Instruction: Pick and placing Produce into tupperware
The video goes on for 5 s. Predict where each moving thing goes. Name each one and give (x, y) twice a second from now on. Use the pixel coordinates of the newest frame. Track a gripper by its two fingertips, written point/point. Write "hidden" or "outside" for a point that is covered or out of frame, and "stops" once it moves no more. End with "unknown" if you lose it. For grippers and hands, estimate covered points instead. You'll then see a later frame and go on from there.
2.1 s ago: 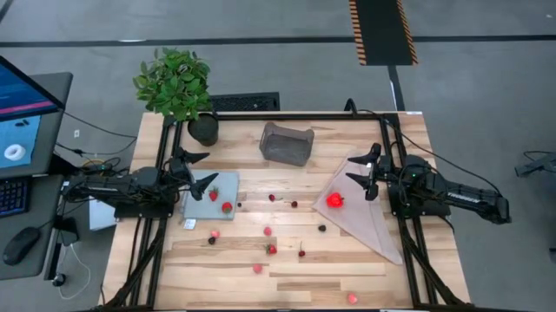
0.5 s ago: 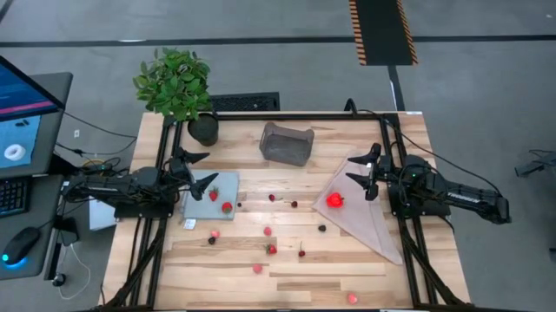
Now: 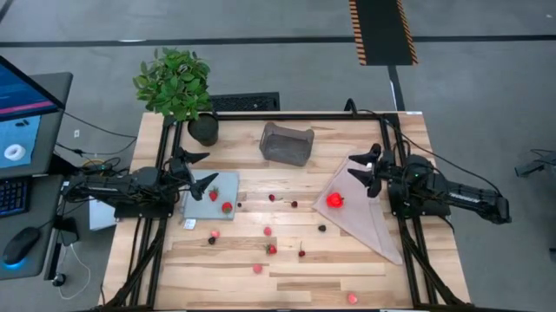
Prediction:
robot's right gripper: (347, 170)/(348, 157) (355, 176)/(351, 164) (347, 178)/(346, 165) (305, 192)/(306, 177) (294, 207)/(296, 192) (293, 215)/(294, 201) (288, 216)/(290, 202) (289, 215)/(291, 204) (290, 212)/(291, 208) (287, 205)/(287, 202) (272, 182)/(273, 178)

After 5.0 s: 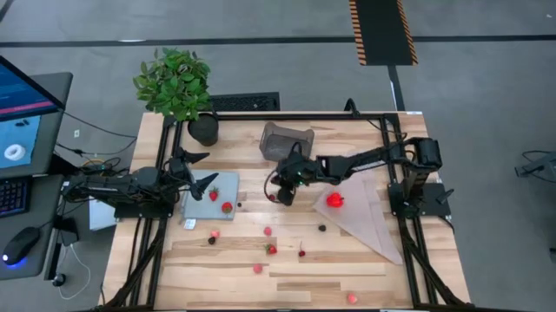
robot's right gripper: (272, 182)/(273, 178) (274, 146)/(277, 143) (279, 146)/(284, 140) (272, 159)/(277, 147) (274, 208)/(272, 192) (309, 224)/(306, 208) (315, 225)/(314, 213) (319, 227)/(321, 218) (324, 228)/(328, 216) (319, 236)/(323, 223) (320, 232)/(323, 225)

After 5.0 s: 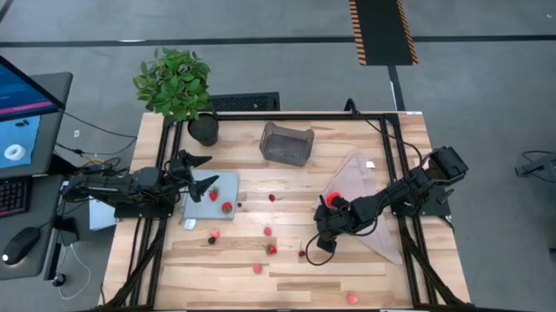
robot's right gripper: (320, 232)/(323, 225) (307, 226)/(310, 219) (302, 216)/(303, 213) (298, 214)/(302, 202) (300, 215)/(305, 204) (299, 218)/(303, 208) (301, 216)/(304, 211) (301, 216)/(304, 211) (297, 213)/(299, 207) (288, 196)/(290, 190) (280, 166)/(283, 161)

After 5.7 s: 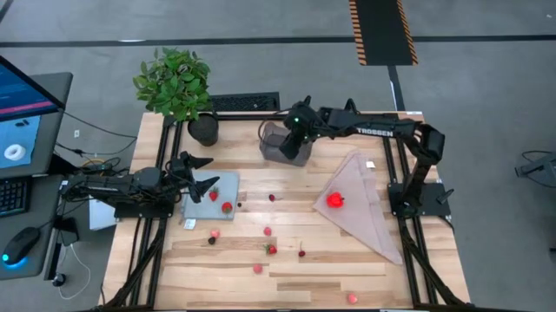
robot's left gripper: (213, 160)/(219, 177) (214, 161)/(219, 179) (217, 168)/(219, 186) (219, 169)/(219, 188) (230, 176)/(231, 195) (245, 184)/(245, 205) (259, 182)/(262, 202) (271, 186)/(273, 206) (268, 183)/(271, 202) (270, 185)/(272, 204) (273, 188)/(275, 201)
robot's right gripper: (284, 143)/(290, 135) (280, 153)/(286, 142) (284, 192)/(282, 175) (320, 206)/(316, 190) (342, 216)/(334, 198) (346, 213)/(339, 198) (341, 206)/(337, 191) (342, 210)/(338, 196) stops

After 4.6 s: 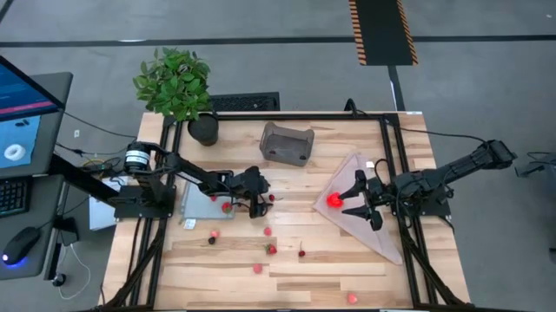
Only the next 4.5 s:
red cherry: (272, 198) (272, 198) (273, 196) (274, 191) (273, 175) (273, 159) (267, 139) (273, 137) hidden hidden
robot's left gripper: (270, 186)/(272, 203) (273, 188)/(275, 201) (272, 191)/(273, 197) (277, 191)/(278, 195) (285, 185)/(285, 189) (277, 159)/(278, 164) (267, 133)/(269, 137) (274, 137)/(276, 140) (274, 135)/(278, 140) (277, 137)/(282, 145)

